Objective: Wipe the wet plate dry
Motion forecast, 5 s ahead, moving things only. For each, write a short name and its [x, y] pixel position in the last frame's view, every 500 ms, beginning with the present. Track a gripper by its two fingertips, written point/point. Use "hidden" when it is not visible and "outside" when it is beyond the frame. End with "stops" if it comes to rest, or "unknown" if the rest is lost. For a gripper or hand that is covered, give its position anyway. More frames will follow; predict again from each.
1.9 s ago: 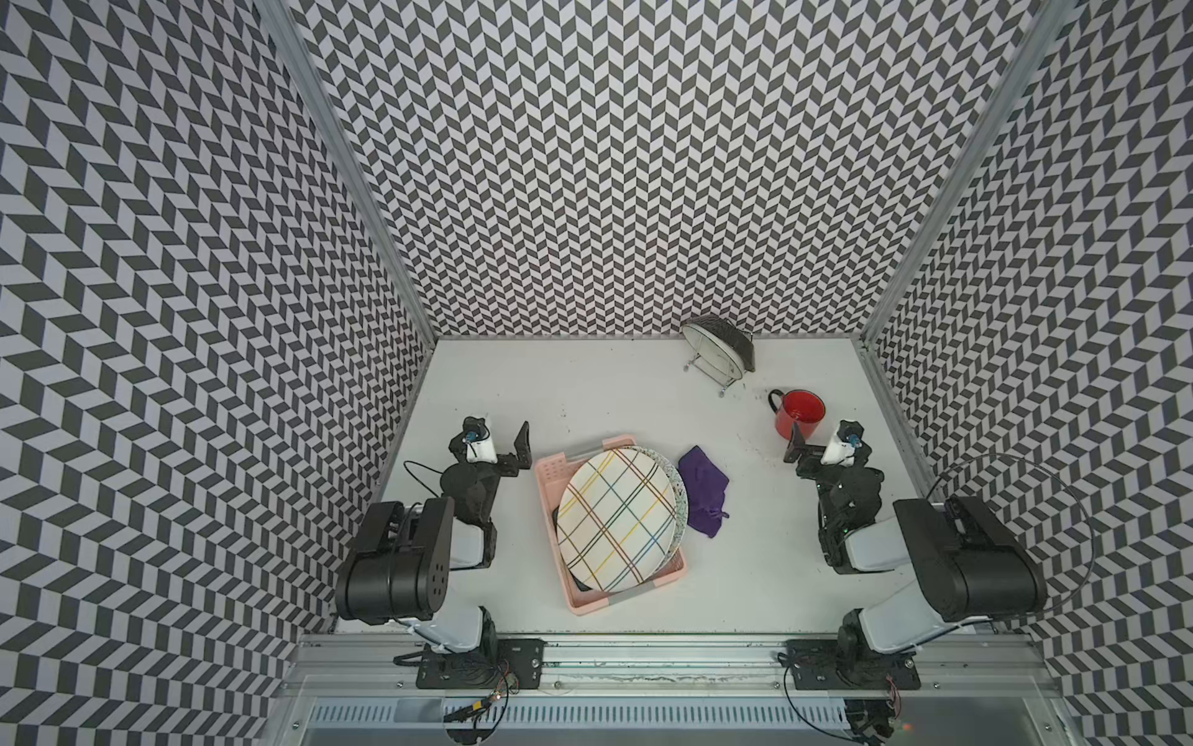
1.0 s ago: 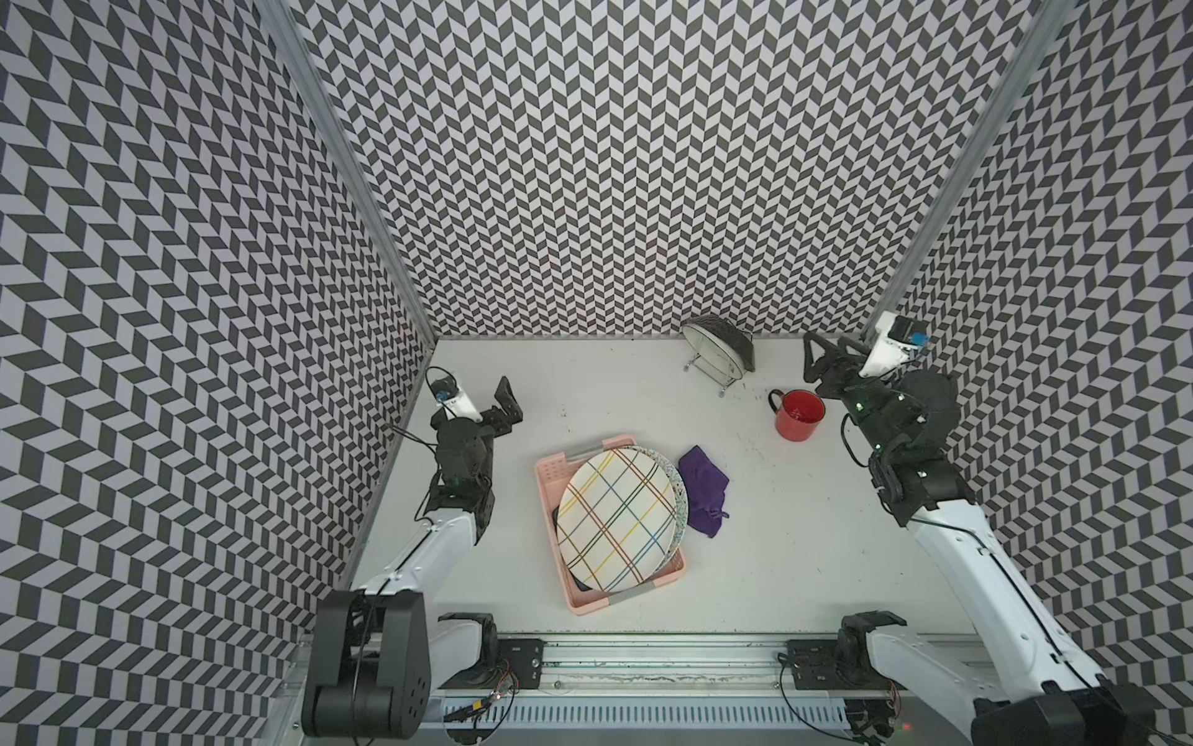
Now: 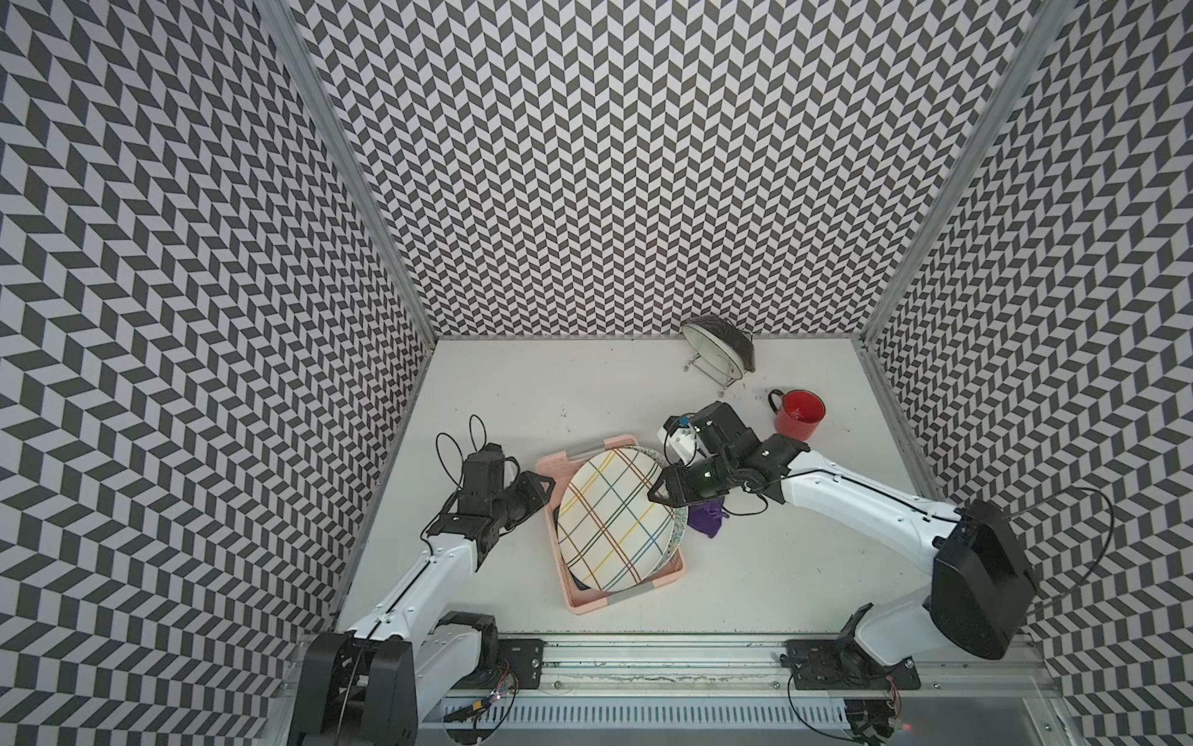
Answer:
white plaid plate: [617, 518] [610, 502] [701, 430] [856, 319] [876, 339] [875, 352] [870, 357] [845, 355] [773, 359] [769, 345] [749, 354]
purple cloth: [703, 490] [703, 490] [703, 490] [703, 490] [703, 490] [703, 495] [700, 495] [711, 385] [706, 366] [755, 378] [714, 347]
robot's left gripper: [545, 490]/[555, 482] [546, 481]/[557, 472] [539, 406]/[564, 394] [706, 446]/[733, 457] [696, 460]/[722, 476] [688, 466]/[726, 488] [690, 488]/[697, 493] [710, 376]/[715, 376] [699, 352]/[703, 351] [753, 364]/[757, 364] [719, 332]/[722, 332]
robot's right gripper: [649, 497]/[661, 495] [629, 497]/[636, 496] [668, 410]/[672, 411] [868, 341]/[871, 346] [892, 365]/[895, 370] [888, 374]/[891, 378] [883, 380]/[886, 384] [868, 375]/[872, 379] [782, 378]/[783, 380] [787, 367]/[786, 369] [772, 374]/[772, 376]

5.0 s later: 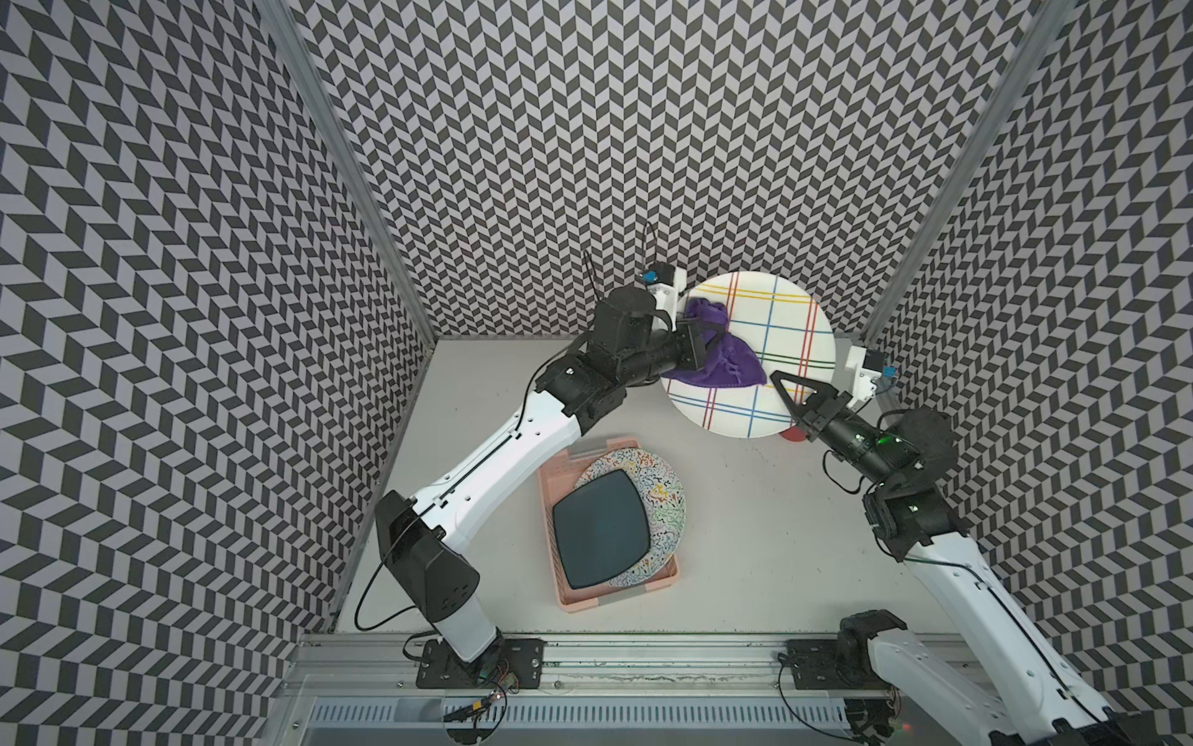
white plaid plate: [749, 354] [703, 440] [714, 414] [706, 424] [702, 428] [712, 413] [694, 424] [686, 401] [678, 378] [684, 353] [701, 326]
purple cloth: [714, 347] [749, 369] [695, 408] [704, 417] [701, 431] [687, 433] [721, 429] hidden hidden hidden [635, 416]
robot's left gripper: [719, 332]/[722, 332] [753, 351]/[757, 352] [693, 399]/[697, 400] [667, 397]/[670, 399] [714, 420]/[717, 423] [695, 407]/[698, 409] [710, 430]/[713, 432] [594, 370]/[594, 371] [588, 343]/[584, 344] [650, 379]/[646, 379] [666, 349]/[661, 349]
robot's right gripper: [772, 374]/[772, 376] [730, 425]/[730, 426] [737, 433]/[738, 433] [737, 418]/[737, 418] [721, 455]/[721, 455] [739, 435]/[739, 434] [723, 443]/[724, 442] [789, 385]/[786, 384] [716, 404]/[712, 403] [738, 365]/[733, 362] [710, 393]/[705, 390]

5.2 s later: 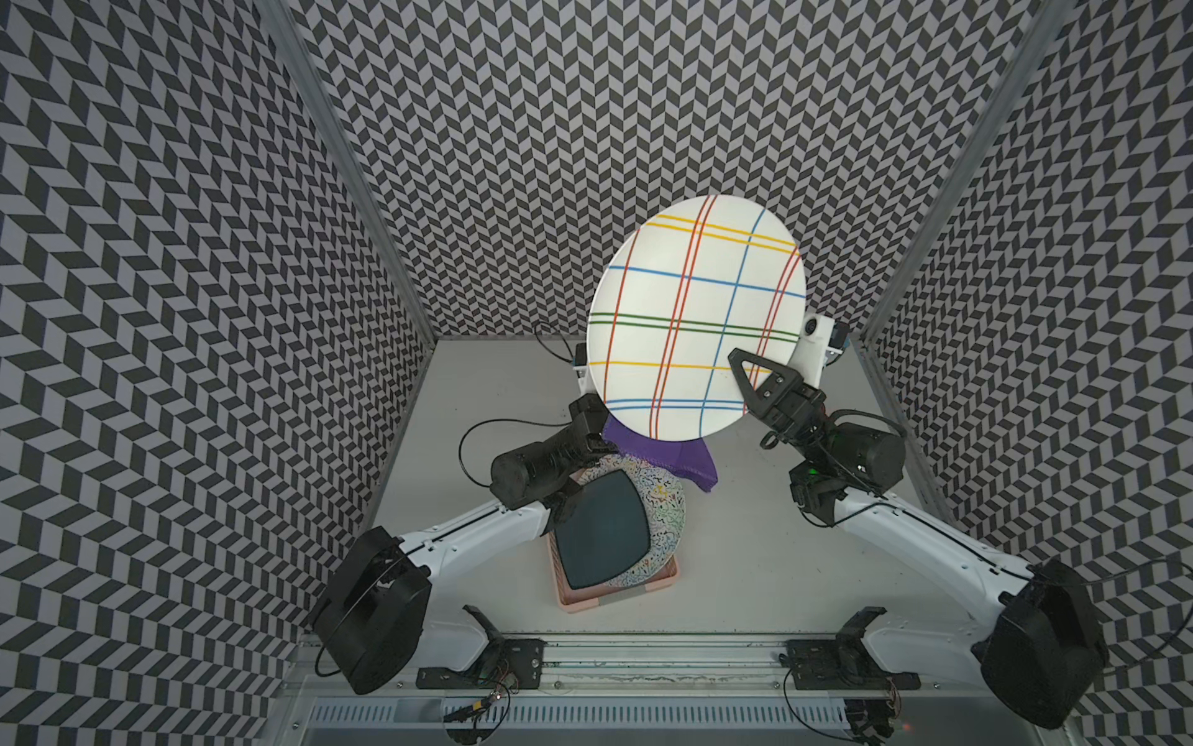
white plaid plate: [695, 317] [699, 310] [676, 346] [654, 383] [662, 379] [664, 405] [766, 351] [721, 363] [702, 374] [716, 358] [751, 296]
purple cloth: [658, 444] [619, 412] [645, 400] [670, 387] [651, 414] [695, 397] [613, 364] hidden hidden hidden [685, 424]
robot's left gripper: [668, 395]/[664, 395] [629, 392]/[630, 393] [671, 391]/[674, 392] [642, 321]/[646, 322] [648, 399]/[652, 401] [703, 380]/[707, 383] [609, 343]/[609, 345] [644, 359]/[640, 361] [657, 357]/[654, 358] [710, 376]/[707, 378] [683, 394]/[685, 397]
robot's right gripper: [735, 351]/[730, 348] [730, 341]/[730, 340] [694, 364]/[696, 364] [672, 411]/[673, 409] [691, 399]/[693, 398] [691, 423]/[692, 422] [793, 385]/[789, 382] [742, 413]/[738, 410] [768, 368]/[763, 365] [750, 387]/[744, 381] [796, 315]/[794, 314]

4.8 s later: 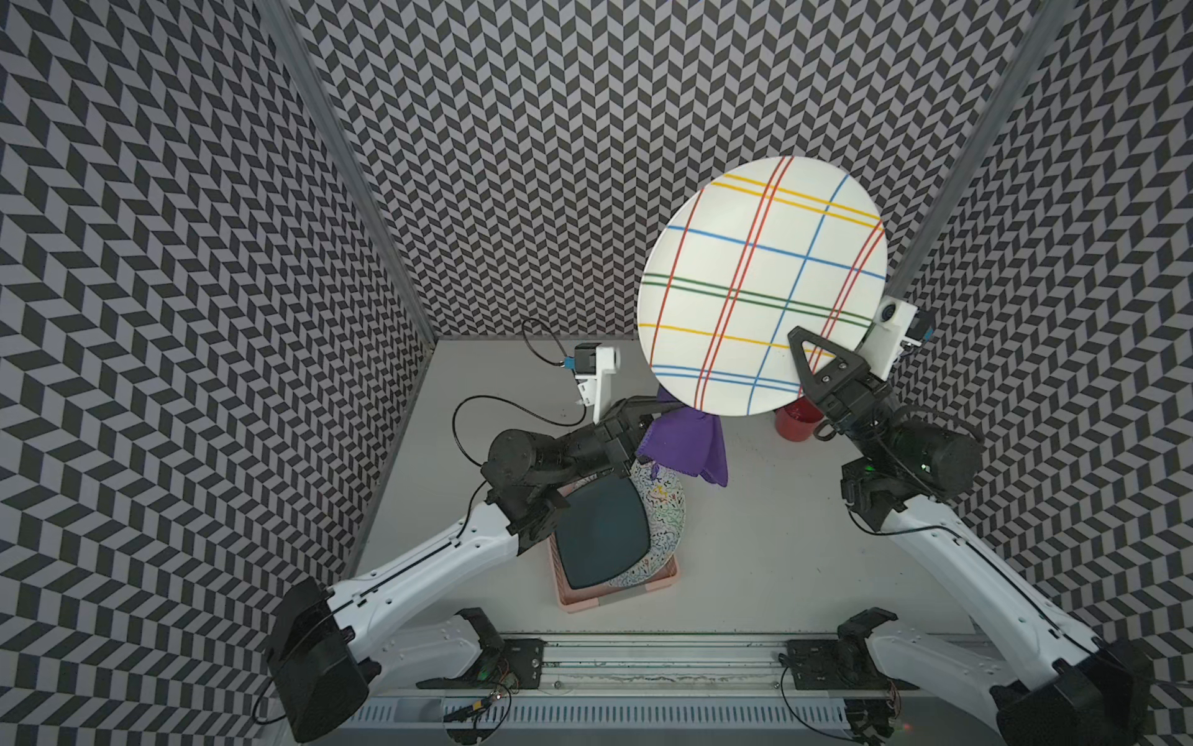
white plaid plate: [762, 285] [733, 311] [692, 351] [689, 370] [702, 371] [732, 345] [748, 326] [745, 355] [730, 416] [714, 477] [706, 477]
purple cloth: [682, 438] [688, 403] [686, 392] [660, 383] [630, 380] [602, 392] [609, 430] [599, 442] [577, 435] [555, 429] [535, 477]
robot's left gripper: [699, 407]/[699, 409] [692, 387]/[695, 389] [690, 361]/[694, 363] [733, 375]/[737, 378] [678, 375]/[682, 377] [604, 368]/[604, 369] [641, 414]/[639, 416] [558, 383]/[560, 385] [566, 394]/[569, 394] [551, 406]/[555, 406] [514, 461]/[517, 459]
robot's right gripper: [794, 330]/[790, 327] [757, 342]/[757, 342] [717, 374]/[718, 374] [706, 408]/[707, 407] [709, 401]/[709, 401] [766, 385]/[762, 383] [730, 386]/[727, 384] [794, 392]/[795, 394] [755, 473]/[758, 475] [733, 489]/[750, 500] [751, 446]/[759, 447]

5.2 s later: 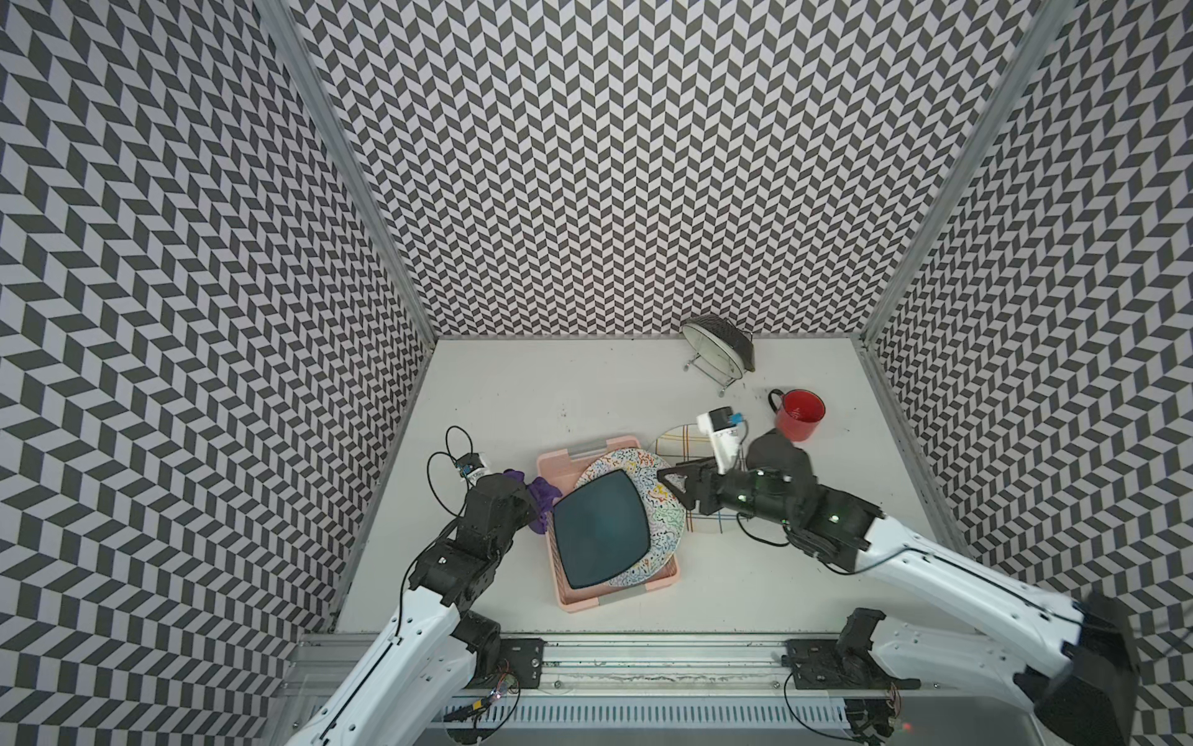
purple cloth: [533, 500] [537, 505] [532, 490] [553, 476] [580, 463] [614, 458] [648, 463] [649, 450] [625, 423] [647, 440] [681, 470]
teal square plate: [602, 528] [606, 530] [618, 528] [624, 514] [628, 497] [641, 484] [659, 471] [666, 458] [697, 432] [685, 443] [676, 442]
robot's left gripper: [518, 489]/[521, 487] [534, 510]/[537, 509] [527, 493]/[530, 491] [582, 461]/[585, 461] [666, 492]/[669, 494] [641, 452]/[644, 453] [652, 453]/[655, 455] [625, 417]/[627, 418] [634, 407]/[632, 409] [650, 430]/[646, 433] [684, 423]/[680, 425]
robot's right gripper: [660, 471]/[679, 466] [620, 516]/[643, 508] [627, 514]/[632, 513] [659, 475]/[663, 475] [668, 460]/[672, 461] [651, 499]/[655, 498] [687, 470]/[689, 470] [740, 409]/[741, 410] [746, 419]/[741, 417] [726, 409]/[719, 404] [717, 433]/[711, 428]

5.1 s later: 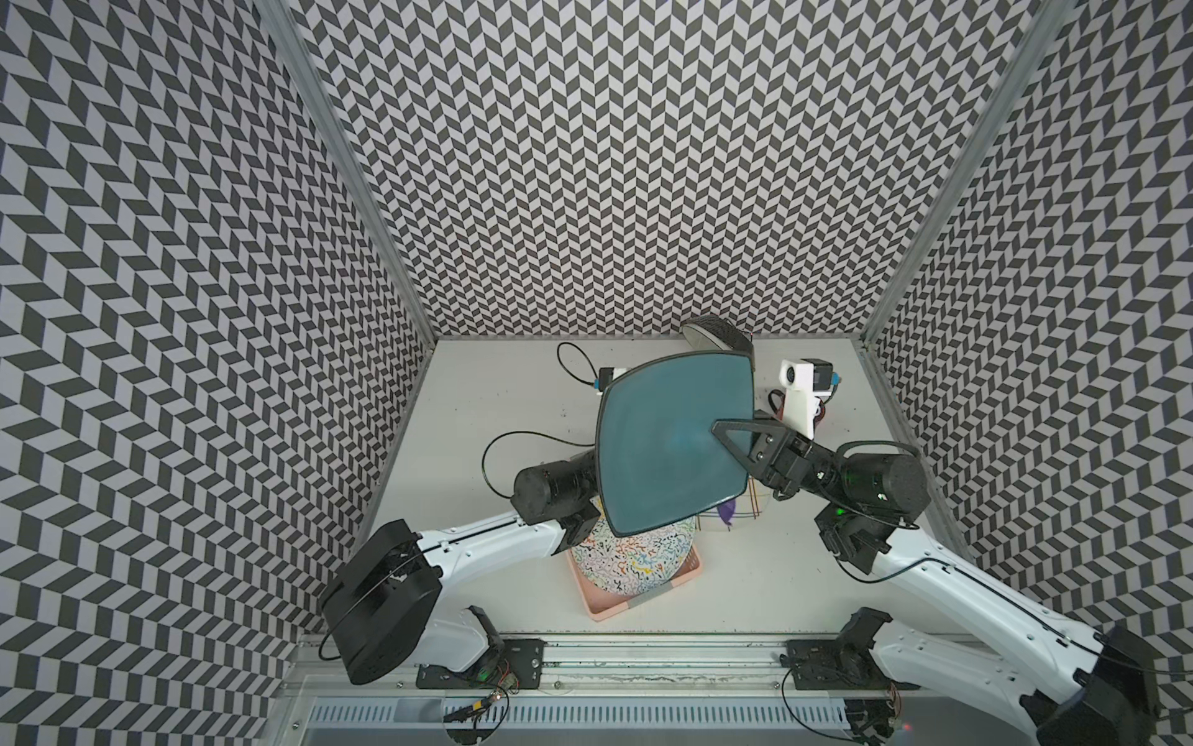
purple cloth: [688, 476] [680, 480] [669, 459] [672, 452] [675, 463] [703, 461] [624, 404] [627, 415] [636, 440] hidden [624, 479]
teal square plate: [675, 442] [719, 382] [716, 394] [699, 423] [695, 442] [682, 459] [740, 388] [698, 419] [683, 430] [698, 408] [731, 356]
robot's left gripper: [699, 431]/[696, 431] [665, 480]/[663, 482] [683, 426]/[687, 427] [673, 400]/[677, 401] [689, 429]/[692, 431] [727, 431]/[730, 434] [611, 387]/[612, 388] [635, 396]/[632, 397] [639, 408]/[635, 409] [673, 451]/[670, 451] [662, 419]/[664, 421]
robot's right gripper: [716, 420]/[710, 415] [778, 355]/[777, 356] [740, 393]/[742, 394] [693, 457]/[696, 457] [724, 439]/[726, 438] [713, 452]/[717, 451] [783, 387]/[782, 385] [725, 415]/[720, 413] [738, 395]/[732, 392] [730, 386]/[725, 383] [741, 380]/[740, 380]

